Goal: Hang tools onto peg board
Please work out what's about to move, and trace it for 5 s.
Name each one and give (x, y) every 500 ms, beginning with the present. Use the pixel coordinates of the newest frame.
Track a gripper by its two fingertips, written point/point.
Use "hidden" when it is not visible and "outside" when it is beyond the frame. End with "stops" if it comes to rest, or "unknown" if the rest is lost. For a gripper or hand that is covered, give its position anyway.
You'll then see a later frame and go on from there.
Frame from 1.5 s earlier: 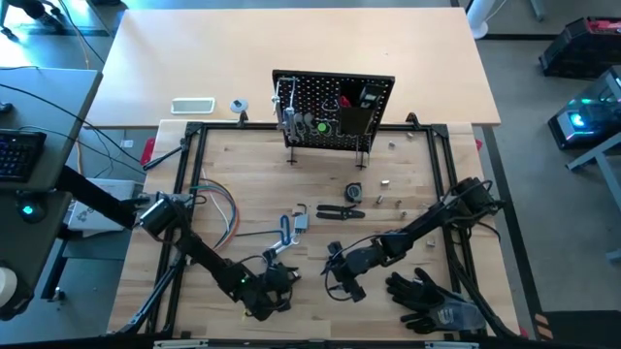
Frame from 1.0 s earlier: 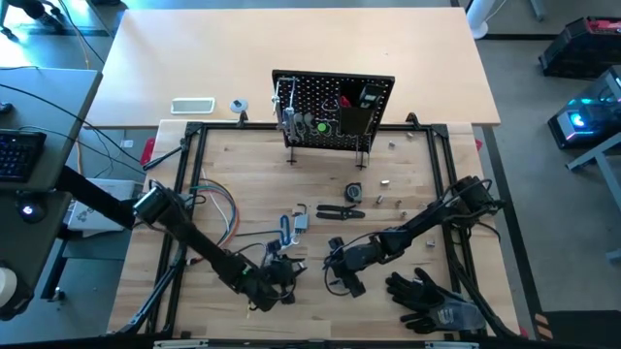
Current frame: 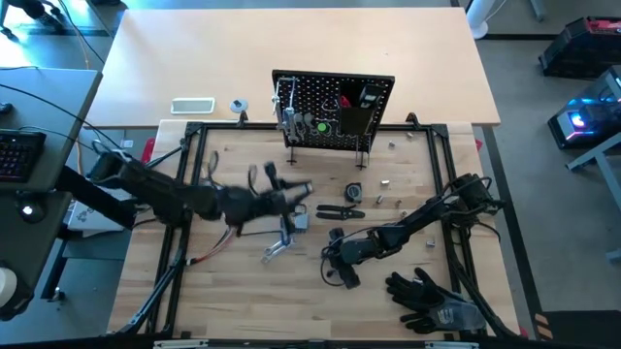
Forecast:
short silver socket: (310, 187) (326, 144) (343, 101) hidden hidden hidden hidden hidden hidden hidden hidden
robot's left gripper: (312, 183)/(314, 189) (317, 130)/(319, 136) (344, 91)/(346, 98) (356, 83)/(358, 89) (354, 79)/(357, 91) (346, 83)/(349, 97) (322, 125)/(322, 139) (304, 175)/(300, 188) (297, 219)/(292, 230) (305, 233)/(301, 244) (307, 229)/(305, 239)
robot's right gripper: (325, 270)/(321, 256) (321, 260)/(319, 246) (320, 259)/(318, 245) (320, 259)/(318, 245) (320, 258)/(318, 244) (319, 255)/(317, 241) (325, 241)/(325, 226) (358, 220)/(360, 205) (391, 214)/(400, 202) (394, 209)/(404, 200) (393, 204)/(403, 196)

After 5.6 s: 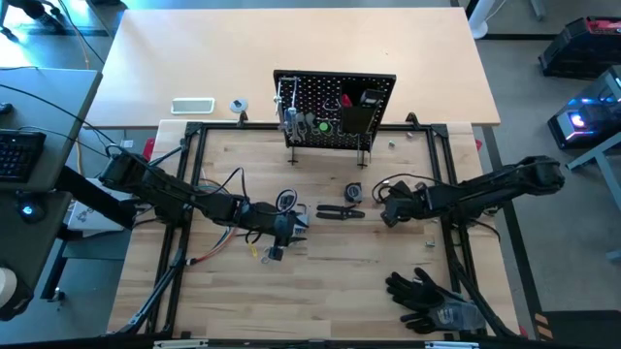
small metal socket: hidden hidden hidden (365, 173) (365, 139) hidden hidden hidden hidden hidden hidden
robot's right gripper: (391, 203)/(393, 202) (385, 201)/(387, 199) (369, 193)/(371, 191) (362, 175)/(363, 172) (363, 141)/(364, 137) (352, 93)/(354, 89) (354, 64)/(356, 61) (358, 69)/(361, 65) (358, 72)/(361, 67) (358, 74)/(362, 66) (391, 76)/(396, 68)

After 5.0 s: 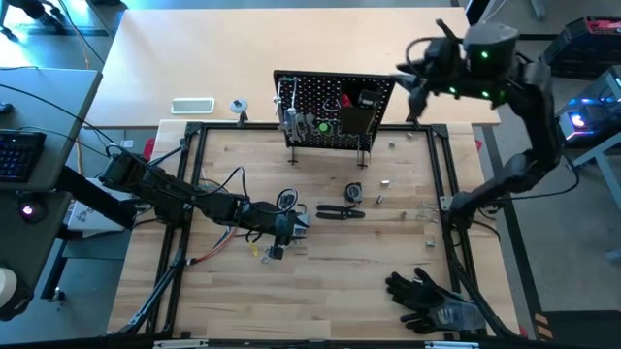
robot's right gripper: (391, 76)/(396, 68) (393, 152)/(396, 144) (380, 195)/(385, 188) (390, 209)/(396, 205) (399, 215)/(405, 211) (398, 216)/(402, 214) (395, 215)/(398, 213) (370, 204)/(372, 202) (366, 151)/(368, 148) (377, 79)/(379, 75) (366, 61)/(368, 59)

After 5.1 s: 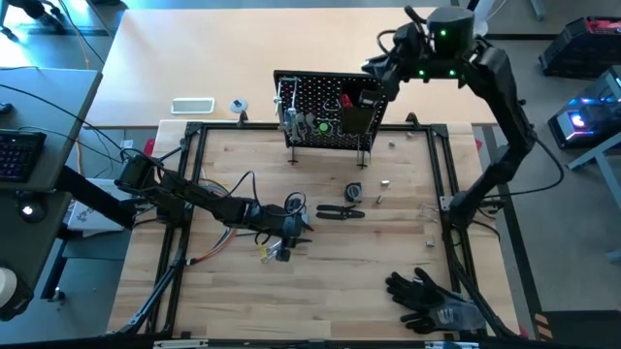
robot's right gripper: (365, 66)/(366, 64) (360, 82)/(361, 80) (360, 86)/(364, 80) (393, 67)/(399, 60) (407, 120)/(411, 112) (389, 174)/(394, 164) (376, 204)/(380, 196) (375, 201)/(381, 190) (374, 205)/(381, 195) (376, 205)/(382, 198) (380, 203)/(380, 202)

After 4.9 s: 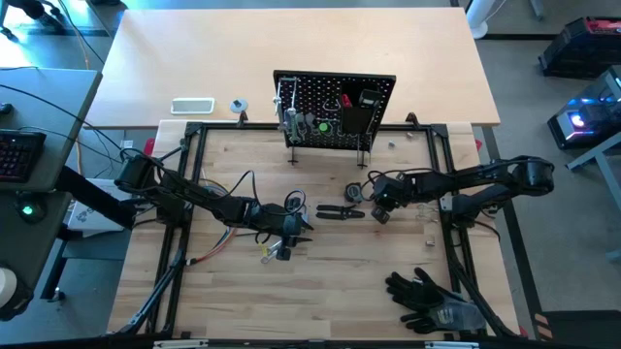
robot's right gripper: (380, 203)/(381, 201) (377, 203)/(377, 203) (374, 205)/(376, 203) (373, 206)/(374, 204) (372, 202)/(372, 202) (374, 209)/(374, 209) (369, 199)/(375, 191) (363, 201)/(369, 192) (368, 199)/(371, 195) (366, 199)/(369, 195) (357, 194)/(358, 189)

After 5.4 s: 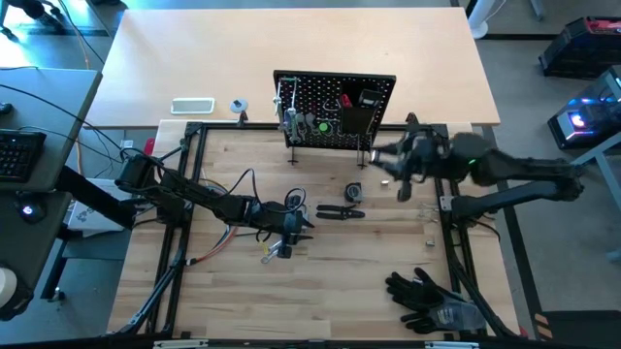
small metal socket: (373, 155) (374, 83) hidden hidden hidden hidden hidden hidden hidden hidden hidden
robot's left gripper: (314, 228)/(313, 237) (314, 225)/(313, 234) (313, 225)/(312, 235) (313, 226)/(312, 235) (313, 226)/(312, 235) (313, 226)/(312, 235) (319, 223)/(318, 233) (322, 219)/(321, 228) (326, 221)/(326, 230) (338, 227)/(337, 236) (338, 226)/(336, 235)
robot's right gripper: (369, 158)/(370, 150) (371, 85)/(374, 76) (362, 53)/(365, 47) (361, 68)/(364, 62) (359, 71)/(362, 63) (383, 56)/(388, 47) (406, 108)/(409, 99) (380, 172)/(382, 164) (379, 200)/(382, 192) (381, 193)/(387, 189) (383, 186)/(389, 183)

